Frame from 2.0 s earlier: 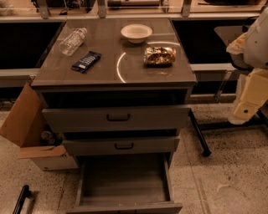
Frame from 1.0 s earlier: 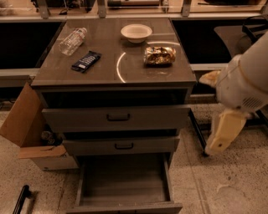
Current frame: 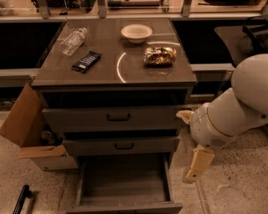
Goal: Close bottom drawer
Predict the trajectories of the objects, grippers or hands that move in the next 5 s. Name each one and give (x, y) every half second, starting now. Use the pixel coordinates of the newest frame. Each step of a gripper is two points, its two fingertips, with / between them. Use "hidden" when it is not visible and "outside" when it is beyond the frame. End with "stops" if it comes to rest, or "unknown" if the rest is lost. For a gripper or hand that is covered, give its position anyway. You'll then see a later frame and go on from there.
robot gripper with yellow fingers: (177, 115)/(186, 181) (172, 127)/(180, 186) (164, 140)/(174, 192) (160, 149)/(170, 197) (159, 157)/(169, 203) (159, 164)/(169, 208) (160, 172)/(169, 212) (160, 186)/(166, 211) (160, 200)/(161, 205) (159, 204)/(160, 208) (157, 209)/(158, 212)

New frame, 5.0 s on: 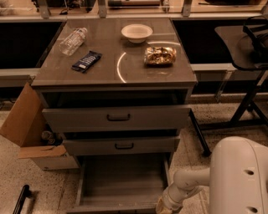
grey drawer with black handle: (125, 186) (125, 186) (125, 186) (125, 185) (125, 183) (124, 178) (124, 178) (124, 172) (125, 169) (124, 167) (124, 165)
robot gripper with yellow fingers: (157, 209)/(158, 212) (156, 211)/(157, 212) (155, 212)/(157, 212) (155, 211)/(156, 212) (155, 209)/(156, 212) (154, 205)/(155, 209) (155, 202)/(156, 206) (155, 198)/(156, 201) (155, 191)/(156, 195) (155, 189)/(156, 193) (154, 185)/(155, 189)

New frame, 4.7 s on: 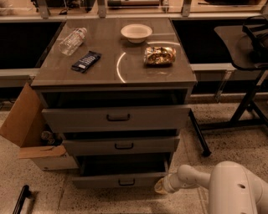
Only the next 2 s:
grey drawer with black handle: (124, 167) (124, 164) (124, 162) (123, 161) (123, 159)
robot gripper with yellow fingers: (155, 187)/(156, 191) (154, 184)/(155, 188) (154, 179)/(155, 183) (154, 173)/(155, 176) (153, 168)/(155, 171)

